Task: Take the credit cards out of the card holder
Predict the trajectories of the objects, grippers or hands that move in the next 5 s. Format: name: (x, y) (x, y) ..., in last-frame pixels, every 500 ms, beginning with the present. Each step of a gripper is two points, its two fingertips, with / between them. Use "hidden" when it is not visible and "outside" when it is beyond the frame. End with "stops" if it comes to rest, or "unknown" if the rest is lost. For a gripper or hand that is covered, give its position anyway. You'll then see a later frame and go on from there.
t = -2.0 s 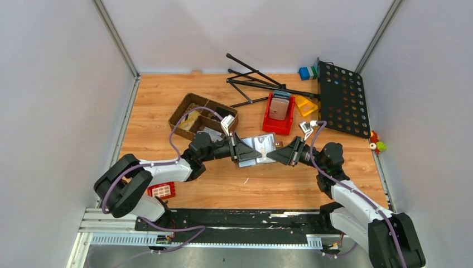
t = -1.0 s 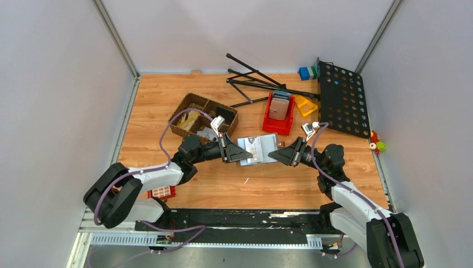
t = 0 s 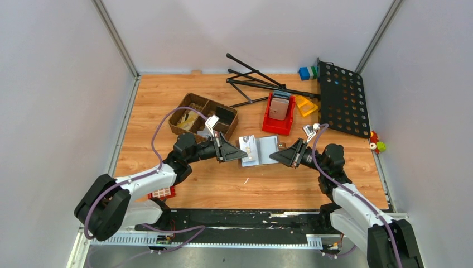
white credit card: (248, 148) (230, 136) (211, 132) stops
robot's left gripper: (246, 153)/(246, 153) (229, 142)/(229, 142) (211, 135)/(211, 135) (207, 135)/(208, 134) (198, 135)/(210, 127) (217, 151)/(229, 151) (227, 153)/(236, 153) (239, 159)/(246, 162) (244, 159)/(252, 161) (253, 156)/(253, 156) (250, 158)/(250, 158)

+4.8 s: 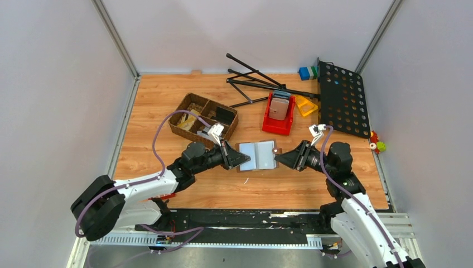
robot's left gripper: (250, 157)/(250, 157) (250, 158)/(250, 158) (251, 159)/(251, 159) (253, 159)/(253, 159) (254, 159)/(254, 159) (255, 160)/(255, 160) (258, 160)/(264, 163) (262, 161)/(262, 161) (260, 163)/(260, 163) (259, 163)/(259, 163) (257, 160)/(259, 161)
robot's right gripper: (275, 157)/(277, 157) (274, 160)/(276, 160) (275, 161)/(276, 161) (272, 163)/(274, 163) (269, 163)/(272, 163) (270, 162)/(270, 162) (268, 162)/(269, 161) (268, 163)/(270, 163) (274, 161)/(276, 161) (274, 161)/(275, 161) (272, 158)/(272, 158)

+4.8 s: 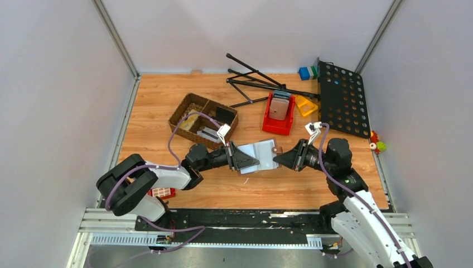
brown card holder with clear sleeves: (259, 156) (259, 158) (264, 159) (264, 161) (261, 165) (262, 166) (263, 168) (264, 170) (264, 175) stops
robot's left gripper: (259, 162)/(259, 162) (244, 154)/(254, 154) (240, 159)/(255, 162) (257, 164)/(271, 170) (265, 166)/(276, 170) (268, 171)/(272, 172) (260, 174)/(264, 175) (246, 173)/(254, 174) (254, 173)/(257, 174) (258, 175)/(259, 175) (260, 174)/(260, 175)
robot's right gripper: (273, 159)/(274, 159) (274, 159)/(274, 159) (277, 160)/(278, 160) (275, 161)/(276, 161) (274, 163)/(274, 163) (274, 167)/(275, 167) (275, 170)/(276, 170) (276, 171)/(277, 171) (275, 175)/(276, 175) (272, 176)/(276, 178) (272, 177)/(273, 177)

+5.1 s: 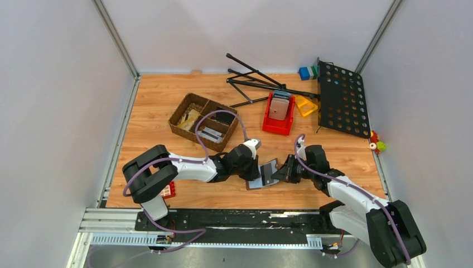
brown card holder with clear sleeves: (263, 175) (259, 165) (259, 162) (258, 161) (257, 158) (261, 158) (268, 157) (271, 157) (273, 158) (272, 158) (269, 156)
black credit card: (268, 174) (264, 165) (262, 162) (262, 160) (261, 157) (251, 152) (230, 125) (224, 116) stops
robot's left gripper: (259, 174)/(259, 175) (252, 167)/(255, 168) (257, 164)/(259, 164) (258, 162)/(259, 161) (258, 159)/(258, 159) (246, 153)/(246, 153) (225, 126)/(225, 126) (218, 113)/(218, 113) (220, 115)/(221, 114) (210, 110)/(221, 100) (210, 140)/(226, 138)
robot's right gripper: (272, 176)/(272, 177) (269, 168)/(270, 168) (268, 166)/(269, 166) (267, 165)/(268, 165) (268, 163)/(268, 163) (271, 162)/(271, 162) (278, 162)/(278, 162) (280, 162)/(281, 162) (281, 163)/(282, 163) (281, 164)/(282, 164) (278, 161)/(279, 161)

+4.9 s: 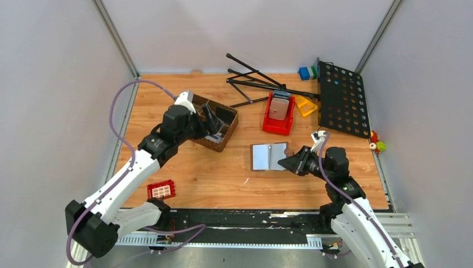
brown card holder with clear sleeves: (270, 157) (267, 154) (263, 154) (261, 156) (259, 158) (259, 158) (258, 157) (257, 159) (257, 162) (260, 167) (262, 169)
robot's left gripper: (205, 128)/(222, 123) (221, 155)/(232, 157) (238, 162)/(247, 164) (246, 159)/(252, 159) (251, 158)/(251, 158) (251, 158)/(251, 158) (252, 158)/(252, 158) (254, 161)/(254, 161) (257, 164)/(257, 164) (260, 169)/(260, 169) (261, 172)/(261, 172)
robot's right gripper: (279, 162)/(279, 162) (277, 159)/(277, 159) (274, 159)/(274, 159) (272, 161)/(272, 161) (272, 160)/(276, 161) (276, 164)/(277, 164) (273, 163)/(273, 163) (267, 166)/(268, 166) (265, 168)/(267, 168) (267, 172)/(272, 172) (270, 173)/(275, 173)

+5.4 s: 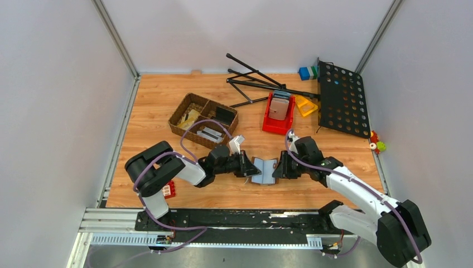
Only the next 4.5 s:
robot's left gripper: (261, 172)/(261, 172) (264, 175)/(264, 175) (259, 175)/(267, 176) (251, 174)/(265, 181) (244, 166)/(258, 178) (240, 156)/(253, 172) (254, 159)/(262, 176) (263, 165)/(268, 182) (263, 166)/(267, 178) (263, 170)/(265, 175)

